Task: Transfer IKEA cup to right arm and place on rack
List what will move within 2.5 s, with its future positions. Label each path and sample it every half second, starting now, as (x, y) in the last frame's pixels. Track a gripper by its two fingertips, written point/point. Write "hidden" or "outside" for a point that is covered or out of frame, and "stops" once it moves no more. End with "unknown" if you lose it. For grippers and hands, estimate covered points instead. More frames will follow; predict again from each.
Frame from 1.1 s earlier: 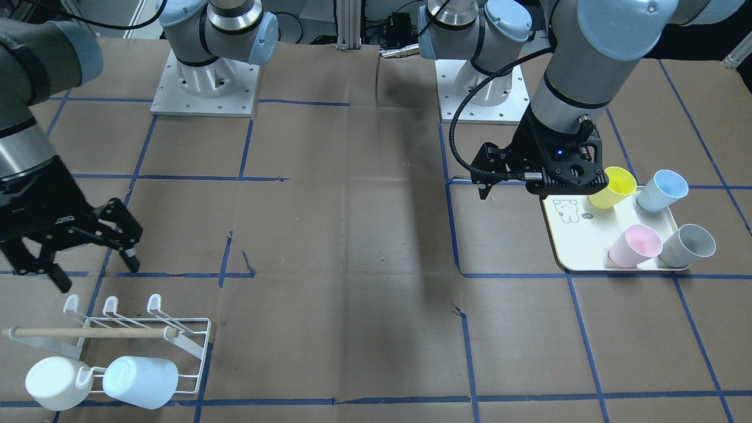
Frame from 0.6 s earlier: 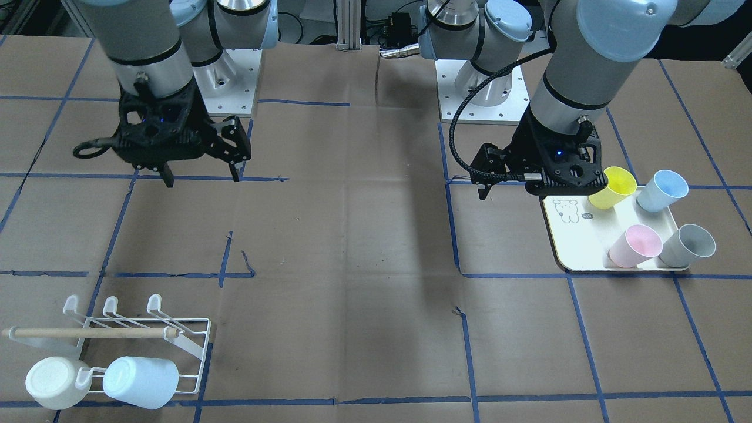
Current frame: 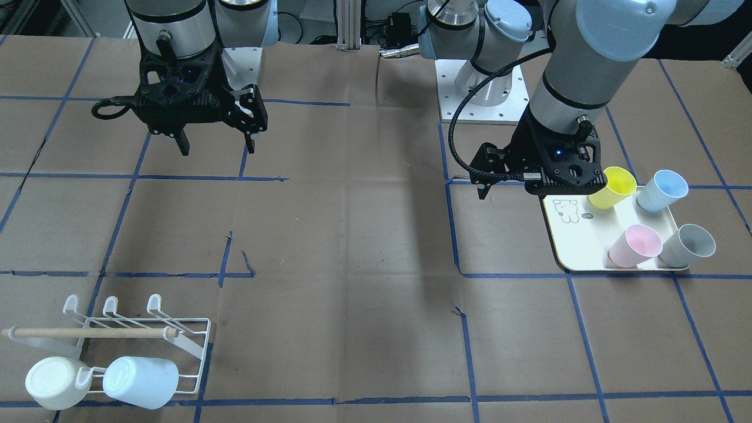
robot's right gripper: (248, 150)/(190, 152) (238, 151)/(179, 151) (237, 146)/(178, 147) (232, 135)/(172, 135) stops

